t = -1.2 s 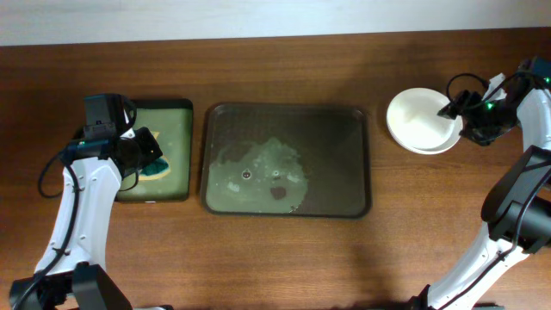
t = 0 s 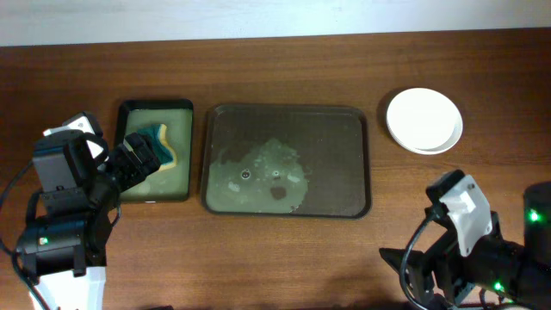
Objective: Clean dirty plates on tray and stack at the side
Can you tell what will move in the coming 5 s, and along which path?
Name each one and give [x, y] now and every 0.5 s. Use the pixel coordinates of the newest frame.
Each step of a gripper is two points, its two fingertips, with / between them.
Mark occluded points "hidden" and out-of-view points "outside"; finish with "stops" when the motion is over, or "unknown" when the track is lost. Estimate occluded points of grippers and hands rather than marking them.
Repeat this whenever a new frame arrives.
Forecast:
robot's left gripper: [103, 163]/[147, 139] [103, 163]/[147, 139] [103, 163]/[147, 139] [103, 163]/[147, 139] [103, 164]/[147, 139] [103, 164]/[147, 139] [103, 164]/[147, 139] [103, 165]/[147, 141] [136, 180]/[185, 176] [141, 191]/[188, 188] [149, 193]/[196, 198]
robot's right gripper: [379, 248]/[420, 209] [386, 253]/[429, 214] [380, 220]/[429, 187] [354, 203]/[397, 177] [382, 191]/[429, 181] [386, 190]/[433, 182] stops

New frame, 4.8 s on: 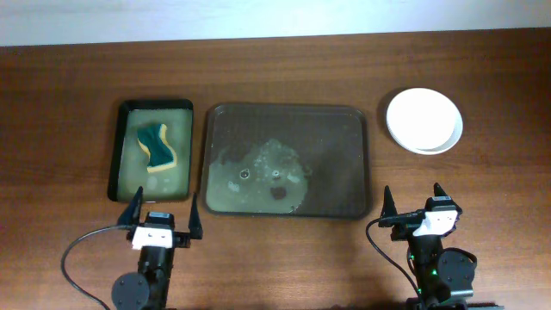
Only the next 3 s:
robot's left gripper: [143, 187]/[193, 192] [145, 194]/[194, 198] [136, 198]/[184, 194] stops

